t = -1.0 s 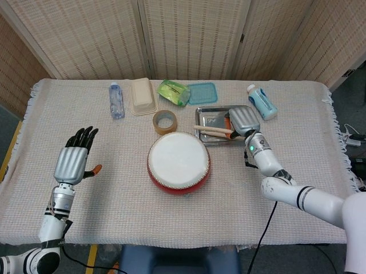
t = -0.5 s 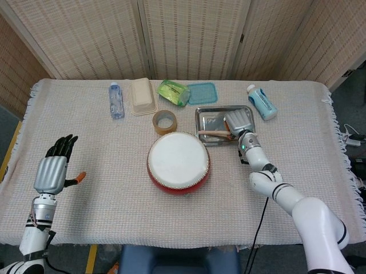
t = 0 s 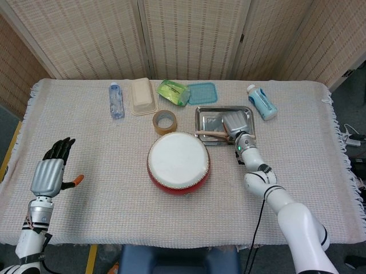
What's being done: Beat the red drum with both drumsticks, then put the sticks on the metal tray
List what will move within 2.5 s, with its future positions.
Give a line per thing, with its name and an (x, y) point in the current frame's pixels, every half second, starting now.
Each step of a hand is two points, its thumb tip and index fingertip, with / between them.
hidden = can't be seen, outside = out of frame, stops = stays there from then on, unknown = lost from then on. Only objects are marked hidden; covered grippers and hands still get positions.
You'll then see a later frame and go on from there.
left robot hand: (82, 176)/(75, 139) (82, 178)/(74, 140) (79, 177)/(70, 140) (71, 174)/(61, 137) (65, 182)/(53, 146) (62, 187)/(49, 151)
right robot hand: (226, 138)/(225, 129) (228, 136)/(225, 123) (230, 135)/(223, 116) (230, 130)/(223, 109) (268, 154)/(268, 123) (290, 169)/(296, 132)

